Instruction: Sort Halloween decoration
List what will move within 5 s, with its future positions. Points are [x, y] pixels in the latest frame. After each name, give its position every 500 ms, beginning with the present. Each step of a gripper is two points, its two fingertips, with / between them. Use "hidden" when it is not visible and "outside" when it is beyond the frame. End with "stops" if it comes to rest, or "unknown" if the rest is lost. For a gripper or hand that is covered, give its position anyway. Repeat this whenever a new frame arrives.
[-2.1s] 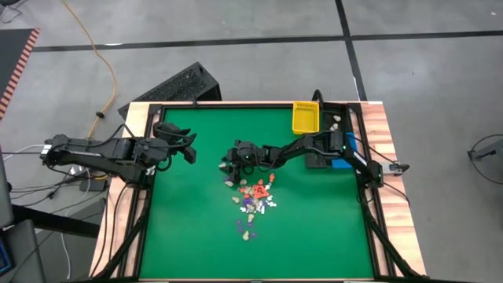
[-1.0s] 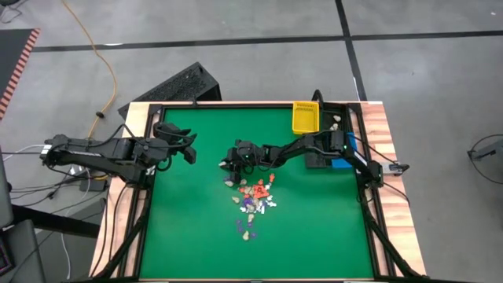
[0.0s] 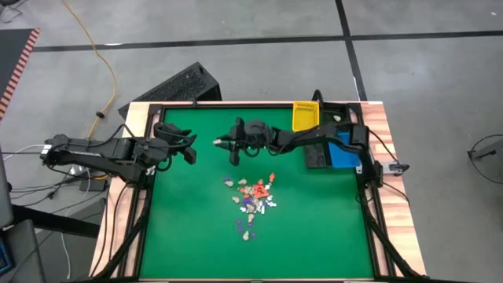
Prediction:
beige miniature skull: [218, 141] [222, 128] [235, 116] [258, 102] [299, 97] hidden hidden hidden hidden [326, 116] [326, 116]
robot's right gripper: [217, 143]/[218, 138] [222, 129]/[224, 125] [236, 115]/[240, 112] [255, 102]/[259, 99] [298, 96]/[303, 95] [325, 105]/[330, 106] [327, 112]/[331, 113] [325, 112]/[333, 114] [303, 110]/[310, 109] [275, 120]/[276, 119] [265, 124]/[265, 124]

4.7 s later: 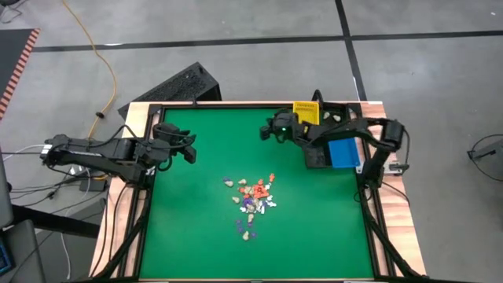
robot's right gripper: [267, 120]/[267, 120] [267, 124]/[267, 124] [262, 123]/[262, 123] [256, 129]/[257, 129] [265, 130]/[266, 130] [269, 129]/[269, 129] [272, 127]/[273, 127] [271, 127]/[271, 126] [249, 148]/[250, 144] [244, 167]/[244, 158] [241, 177]/[240, 168]

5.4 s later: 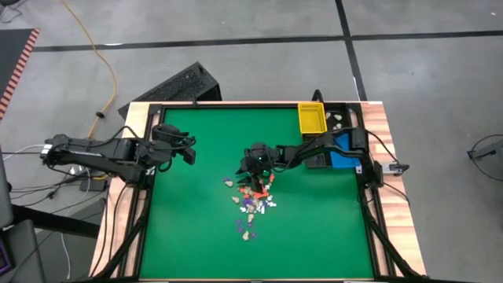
robot's right gripper: [237, 182]/[236, 174] [242, 185]/[240, 177] [244, 183]/[244, 178] [243, 180]/[242, 176] [239, 165]/[239, 161] [248, 127]/[250, 123] [278, 98]/[282, 95] [292, 94]/[296, 92] [310, 94]/[315, 92] [328, 103]/[332, 103] [328, 106]/[332, 106]

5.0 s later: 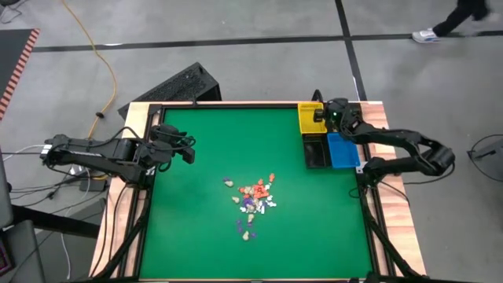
beige miniature skull: [229, 183] [229, 183] [229, 183] [229, 183] [229, 183] [229, 183] [229, 183] [229, 183] [229, 183] [231, 177] [242, 145]
robot's right gripper: [328, 106]/[332, 106] [324, 106]/[334, 106] [284, 113]/[290, 107] [245, 160]/[246, 150] [224, 190]/[222, 180] [228, 186]/[227, 176] [229, 188]/[227, 178] [227, 188]/[226, 179] [228, 187]/[227, 181] [228, 184]/[228, 179] [226, 161]/[226, 156]

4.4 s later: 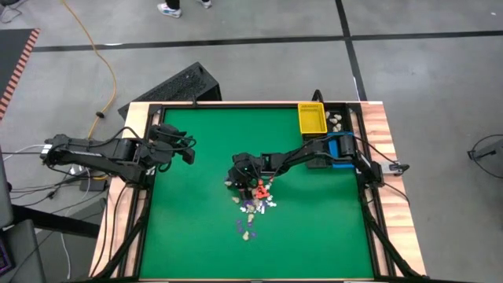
beige miniature skull: [229, 183] [239, 151] [250, 120] [291, 106] hidden hidden [332, 121] stops
robot's right gripper: [228, 185]/[227, 180] [226, 168]/[225, 163] [243, 123]/[245, 119] [292, 101]/[296, 99] [332, 107]/[337, 106] [328, 108]/[338, 107] [281, 143]/[285, 135] [247, 162]/[250, 152] [221, 182]/[220, 172] [225, 181]/[224, 173] [228, 175]/[227, 172]

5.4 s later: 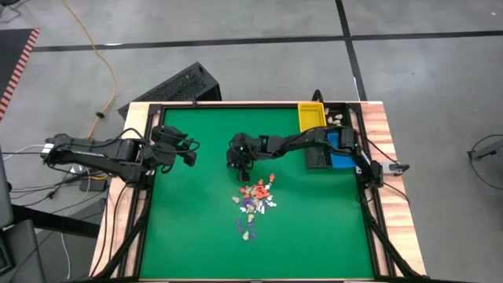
white toy bone: [272, 204] [272, 204] [272, 204] [272, 204] [272, 204] [272, 204] [272, 204] [272, 204] [271, 205] [274, 197] [294, 168]
purple toy spider: [265, 204] [265, 204] [265, 204] [265, 204] [265, 204] [265, 204] [265, 204] [265, 204] [265, 204] [270, 198] [278, 195]
robot's right gripper: [227, 164]/[227, 163] [250, 125]/[250, 124] [301, 105]/[302, 105] [305, 108]/[309, 106] [276, 129]/[280, 123] [268, 184]/[269, 176] [277, 201]/[278, 193] [271, 209]/[272, 201] [272, 210]/[273, 205] [272, 205]/[273, 204] [289, 167]/[290, 166]

